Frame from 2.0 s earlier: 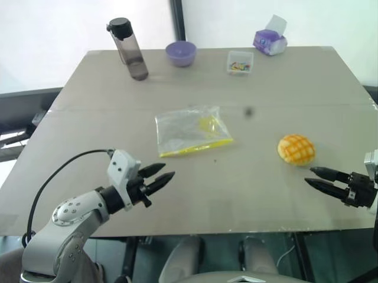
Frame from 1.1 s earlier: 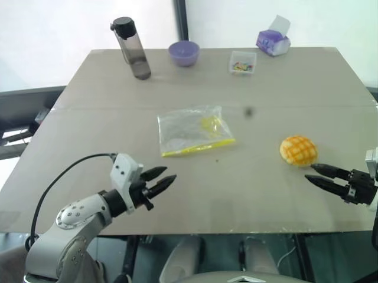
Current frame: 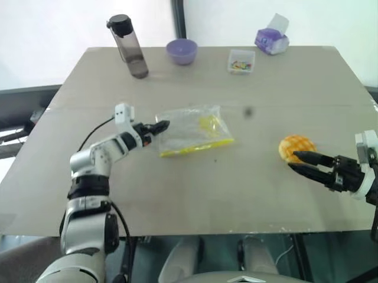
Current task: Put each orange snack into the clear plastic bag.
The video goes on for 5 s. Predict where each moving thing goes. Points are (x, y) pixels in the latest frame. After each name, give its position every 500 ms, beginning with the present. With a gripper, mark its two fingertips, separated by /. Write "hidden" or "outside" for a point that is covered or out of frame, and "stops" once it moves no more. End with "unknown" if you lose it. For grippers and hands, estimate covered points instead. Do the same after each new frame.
clear plastic bag with yellow zipper: (193, 131) (198, 131) (216, 133) (233, 133) (230, 135) (229, 137) (224, 139) (214, 124) (209, 116) (207, 114) (205, 114)
round orange bun: (298, 150) (298, 150) (295, 149) (291, 147) stops
left gripper: (167, 121)/(170, 122) (175, 119)/(178, 119) (190, 127)/(192, 127) (207, 131)/(209, 132) (206, 133)/(208, 134) (204, 134)/(206, 134) (197, 137)/(200, 138) (192, 100)/(204, 110) (195, 125)/(202, 138) (191, 126)/(198, 139) (196, 121)/(202, 135)
right gripper: (293, 153)/(288, 164) (288, 139)/(283, 153) (274, 138)/(268, 150) (254, 136)/(249, 147) (252, 138)/(251, 149) (256, 138)/(257, 148) (252, 137)/(253, 141) (245, 118)/(246, 121) (239, 113)/(240, 117) (237, 112)/(237, 116) (235, 112)/(235, 115)

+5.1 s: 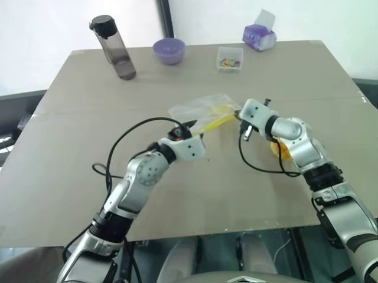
clear plastic bag with yellow zipper: (204, 114) (204, 113) (203, 111) (210, 112) (212, 112) (214, 114) (215, 115) (220, 117) (220, 114) (228, 106) (221, 105)
left gripper: (197, 120)/(203, 134) (197, 123)/(201, 133) (197, 127)/(198, 132) (198, 128)/(198, 131) (201, 126)/(202, 130) (207, 126)/(208, 130) (210, 133)/(211, 137) (217, 136)/(217, 140) (215, 129)/(216, 133) (209, 118)/(211, 121) (208, 118)/(210, 121)
right gripper: (234, 111)/(235, 115) (232, 111)/(232, 115) (229, 111)/(228, 115) (229, 107)/(225, 122) (229, 118)/(228, 121) (230, 116)/(229, 119) (228, 115)/(228, 119) (226, 110)/(228, 126) (231, 107)/(227, 135) (247, 110)/(237, 137) (284, 115)/(266, 134)

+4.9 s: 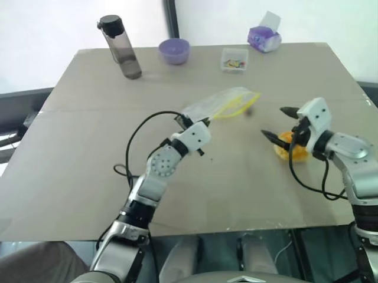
clear plastic bag with yellow zipper: (221, 105) (221, 106) (223, 106) (227, 110) (224, 111) (224, 115) (223, 119) (222, 121) (220, 113) (220, 113) (216, 112)
round orange bun: (292, 147) (297, 149) (291, 149) (258, 126) (249, 121) (243, 119) (237, 116) (230, 117) (233, 118) (232, 117) (228, 115)
left gripper: (209, 118)/(210, 121) (208, 118)/(209, 121) (211, 118)/(212, 121) (220, 122)/(221, 126) (224, 123)/(224, 127) (230, 129)/(231, 133) (236, 136)/(237, 139) (237, 133)/(238, 136) (227, 120)/(229, 123) (225, 120)/(227, 123) (224, 121)/(225, 124)
right gripper: (280, 108)/(261, 130) (301, 139)/(287, 148) (292, 142)/(286, 146) (260, 120)/(253, 124) (250, 117)/(245, 120) (243, 115)/(240, 118) (236, 112)/(234, 116) (229, 108)/(230, 116) (261, 120)/(247, 131) (258, 102)/(247, 124) (247, 110)/(245, 121)

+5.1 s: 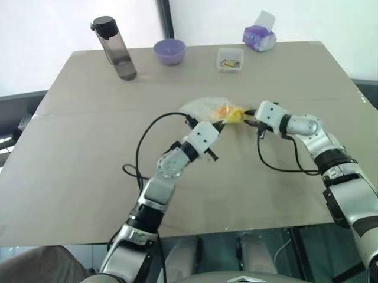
clear plastic bag with yellow zipper: (215, 112) (214, 113) (214, 113) (212, 114) (215, 113) (223, 110) (230, 110) (233, 114) (233, 116) stops
round orange bun: (227, 114) (227, 116) (224, 115) (222, 116) (225, 115) (234, 109) (238, 111) (238, 118) stops
left gripper: (223, 121)/(225, 124) (223, 122)/(224, 124) (223, 121)/(224, 124) (223, 121)/(225, 124) (223, 121)/(225, 123) (223, 120)/(225, 122) (226, 109)/(227, 112) (227, 99)/(228, 103) (224, 103)/(225, 106) stops
right gripper: (244, 113)/(244, 121) (247, 109)/(247, 118) (243, 104)/(243, 113) (240, 107)/(240, 113) (241, 104)/(241, 108) (250, 93)/(250, 97) (269, 90)/(269, 93) (277, 91)/(276, 96) (239, 93)/(238, 103) (224, 101)/(222, 110) (224, 101)/(223, 110)

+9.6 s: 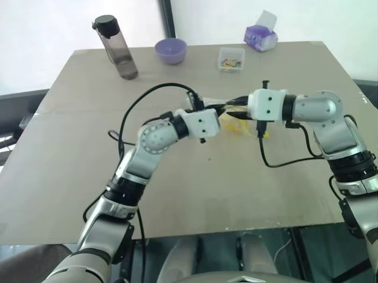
round orange bun: (237, 121) (237, 121) (237, 121) (237, 121) (234, 121) (231, 120) (229, 120) (232, 121) (232, 122) stops
left gripper: (226, 104)/(226, 108) (226, 105)/(226, 109) (226, 105)/(226, 109) (226, 105)/(226, 109) (217, 106)/(217, 109) (208, 106)/(208, 110) (203, 107)/(203, 110) (217, 106)/(216, 110) (218, 108)/(217, 112) (217, 113)/(216, 116) (217, 113)/(216, 116)
right gripper: (226, 103)/(227, 113) (226, 104)/(227, 111) (227, 104)/(227, 110) (227, 105)/(227, 109) (229, 103)/(229, 108) (231, 101)/(232, 106) (232, 98)/(232, 107) (225, 94)/(226, 116) (226, 96)/(226, 117) (228, 103)/(227, 119) (227, 109)/(226, 117)

